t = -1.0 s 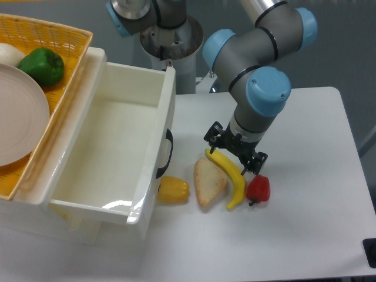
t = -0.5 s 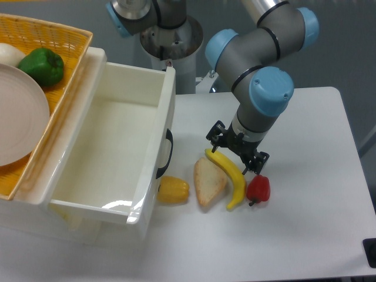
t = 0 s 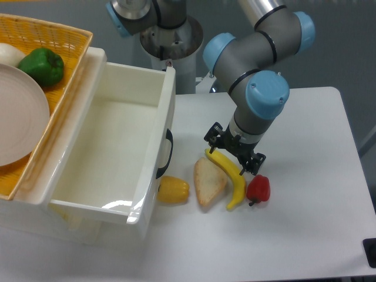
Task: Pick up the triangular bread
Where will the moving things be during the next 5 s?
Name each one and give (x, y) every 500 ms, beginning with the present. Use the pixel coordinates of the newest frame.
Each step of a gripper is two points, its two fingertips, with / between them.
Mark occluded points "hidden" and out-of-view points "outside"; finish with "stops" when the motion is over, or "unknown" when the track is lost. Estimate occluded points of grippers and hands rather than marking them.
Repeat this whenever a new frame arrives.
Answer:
triangular bread slice: (209, 181) (209, 181) (209, 181) (209, 181) (209, 181) (209, 182) (209, 183) (209, 184) (210, 186) (215, 186) (226, 180)
gripper: (241, 172)/(213, 152) (239, 174)/(212, 155) (237, 178)/(210, 158) (226, 188)/(201, 169) (222, 196)/(198, 176) (223, 199)/(199, 180) (221, 200)/(197, 180) (215, 196)/(202, 185) (213, 195)/(208, 192) (218, 195)/(214, 192) (232, 189)/(227, 185)

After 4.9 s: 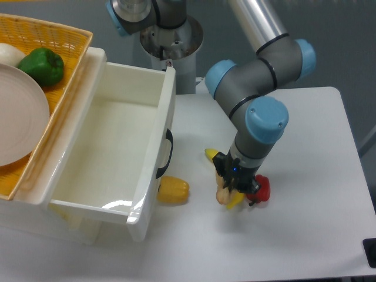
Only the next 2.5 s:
triangular bread slice: (226, 182) (222, 166) (217, 150) (211, 131) (204, 119) (197, 106)
gripper: (231, 191)/(226, 187) (232, 171)/(227, 167) (220, 155)/(215, 151) (214, 139)/(209, 134) (200, 117)/(194, 112) (202, 113)/(197, 109)

